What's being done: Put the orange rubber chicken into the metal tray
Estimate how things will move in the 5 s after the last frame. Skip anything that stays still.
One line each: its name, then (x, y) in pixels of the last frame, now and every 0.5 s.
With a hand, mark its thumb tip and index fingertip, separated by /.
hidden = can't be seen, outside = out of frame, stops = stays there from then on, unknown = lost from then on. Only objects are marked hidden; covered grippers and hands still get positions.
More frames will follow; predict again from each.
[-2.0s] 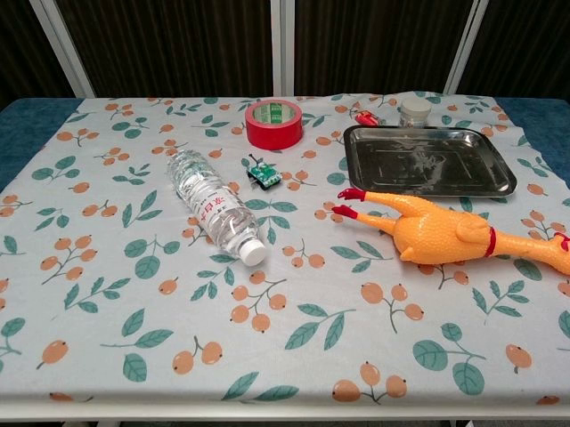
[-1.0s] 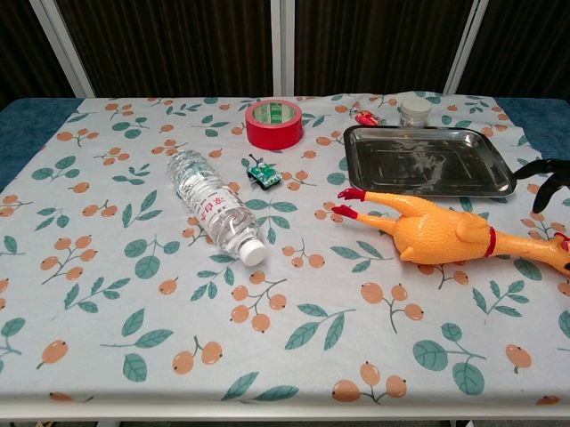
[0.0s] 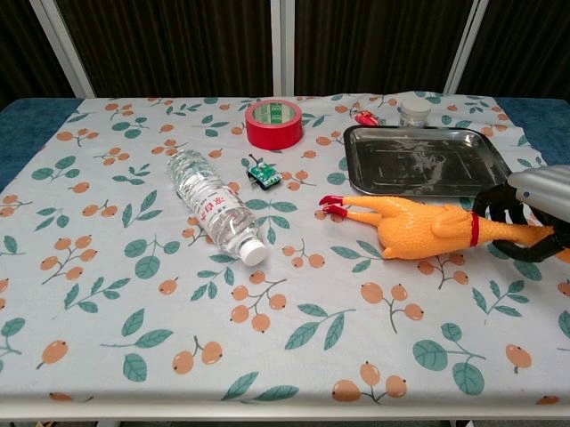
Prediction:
orange rubber chicken: (447, 229) (422, 128) (293, 27) (208, 28) (182, 31) (177, 35) (177, 39) (178, 43) (178, 46) (176, 46) (179, 42)
right robot hand: (493, 243)/(476, 219) (473, 124)/(447, 98) (344, 35)/(331, 7) (252, 34)/(250, 13) (219, 39)/(221, 17) (212, 46)/(213, 23) (224, 53)/(223, 29) (233, 55)/(230, 35) (233, 58)/(230, 36) (228, 58)/(224, 38) (231, 63)/(227, 43)
left robot hand: outside outside (71, 44)/(58, 0) (121, 59)/(111, 0) (132, 74)/(125, 7) (139, 82)/(130, 15) (143, 80)/(133, 18) (147, 69)/(137, 18) (148, 69)/(140, 20) (141, 96)/(138, 23) (141, 77)/(131, 18)

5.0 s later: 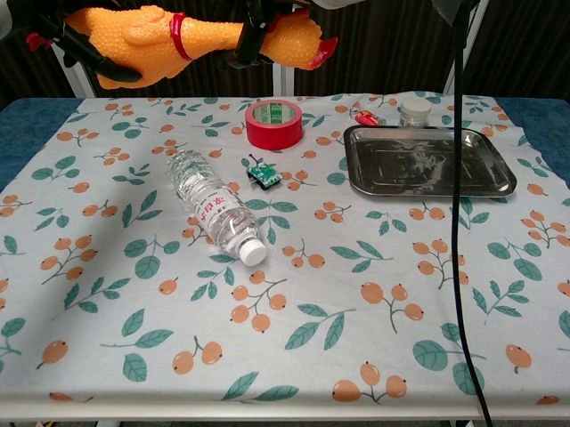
orange rubber chicken: (179, 42) (179, 44) (183, 51) (182, 48) (180, 49) (185, 47) (185, 49) (220, 42) (336, 59) (438, 94) (427, 147)
right robot hand: (231, 63)/(227, 43) (237, 60)/(229, 43) (241, 69)/(234, 50) (237, 69)/(232, 49) (236, 71)/(229, 51) (238, 76)/(228, 57) (241, 76)/(232, 56) (275, 67)/(267, 48) (386, 83)/(367, 66) (476, 114)/(459, 100) (460, 165)/(434, 127)
left robot hand: (141, 77)/(131, 18) (141, 77)/(128, 18) (139, 74)/(114, 20) (131, 95)/(113, 22) (126, 93)/(110, 22) (133, 79)/(114, 16) (133, 83)/(116, 18) (122, 85)/(101, 6) (69, 92)/(50, 1) (41, 101)/(45, 4) (34, 111)/(38, 17)

